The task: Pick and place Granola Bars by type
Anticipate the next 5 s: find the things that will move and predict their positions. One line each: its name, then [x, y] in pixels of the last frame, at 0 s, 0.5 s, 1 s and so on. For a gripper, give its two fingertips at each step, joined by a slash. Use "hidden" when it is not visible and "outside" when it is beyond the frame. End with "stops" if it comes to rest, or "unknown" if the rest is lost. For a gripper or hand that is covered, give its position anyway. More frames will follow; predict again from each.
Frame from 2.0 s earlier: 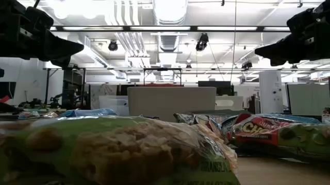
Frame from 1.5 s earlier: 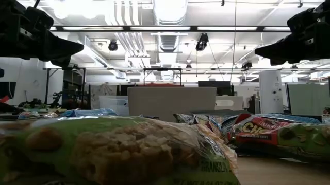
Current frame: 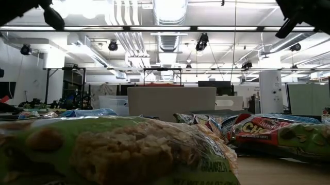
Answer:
robot's right gripper: outside outside outside outside outside outside outside outside outside outside [325, 28]/[325, 28]

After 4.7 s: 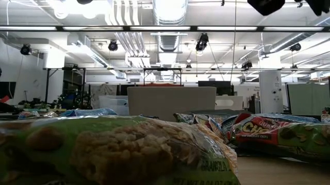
robot's right gripper: [324, 13]/[324, 13] outside outside outside outside/[292, 36] outside/[302, 43] outside/[321, 101] outside/[320, 107] outside/[326, 124] outside outside

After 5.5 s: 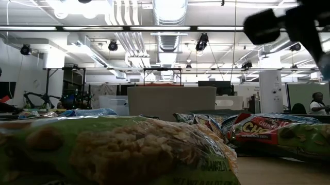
reddish-brown and blue granola bar: [326, 67] [246, 41] [167, 15] [157, 29] [148, 42] [139, 56] [130, 58] [125, 64] [122, 72] [119, 79] [120, 84]
robot's left gripper: outside outside outside [84, 1]/[84, 1] [82, 13]/[82, 13] [80, 26]/[80, 26] [81, 29]/[81, 29] [81, 33]/[81, 33] stops
robot's right gripper: outside/[327, 74] [225, 33]/[222, 36] [173, 23]/[173, 25] [162, 36]/[163, 38] [144, 49]/[145, 51] [144, 62]/[145, 63] [133, 66]/[134, 67] [128, 77]/[129, 78] [124, 81]/[125, 82] [124, 83]/[125, 84] [127, 89]/[128, 90]

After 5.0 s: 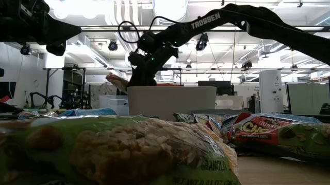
reddish-brown and blue granola bar: [120, 84] [124, 105] hidden hidden hidden hidden hidden hidden hidden hidden hidden
robot's left gripper: [81, 32]/[81, 32] [81, 33]/[81, 32] [81, 33]/[81, 33] [81, 39]/[81, 39] [78, 43]/[78, 43] [78, 45]/[78, 45] [83, 49]/[83, 49] stops
robot's right gripper: [127, 89]/[128, 90] [127, 90]/[129, 92] [127, 90]/[129, 92] [127, 85]/[127, 85] [125, 58]/[125, 58] [125, 33]/[125, 33] [127, 1]/[127, 1] outside outside outside outside

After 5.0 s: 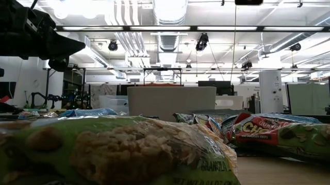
robot's right gripper: outside [261, 36]/[261, 36] [259, 53]/[259, 53] [267, 72]/[267, 72] [264, 60]/[264, 60] [261, 59]/[261, 59] [257, 62]/[257, 62] [262, 72]/[262, 72] [274, 84]/[256, 81] [272, 105]/[250, 102] [272, 118]/[251, 116]

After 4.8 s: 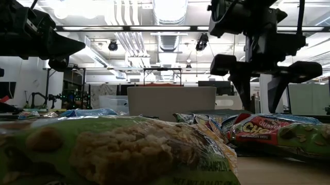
blue-wrapped granola bar: hidden hidden hidden hidden [270, 118] [273, 116] [276, 105] [262, 70] [226, 48] [189, 44] [163, 45]
robot's right gripper: [270, 114]/[249, 111] [273, 121]/[252, 119] [272, 123]/[251, 121] [270, 126]/[252, 125] [267, 127]/[259, 126] [266, 124]/[260, 124] [273, 114]/[267, 114] [260, 76]/[254, 75] [231, 57]/[226, 57] [186, 46]/[184, 47] [163, 48]/[162, 50]

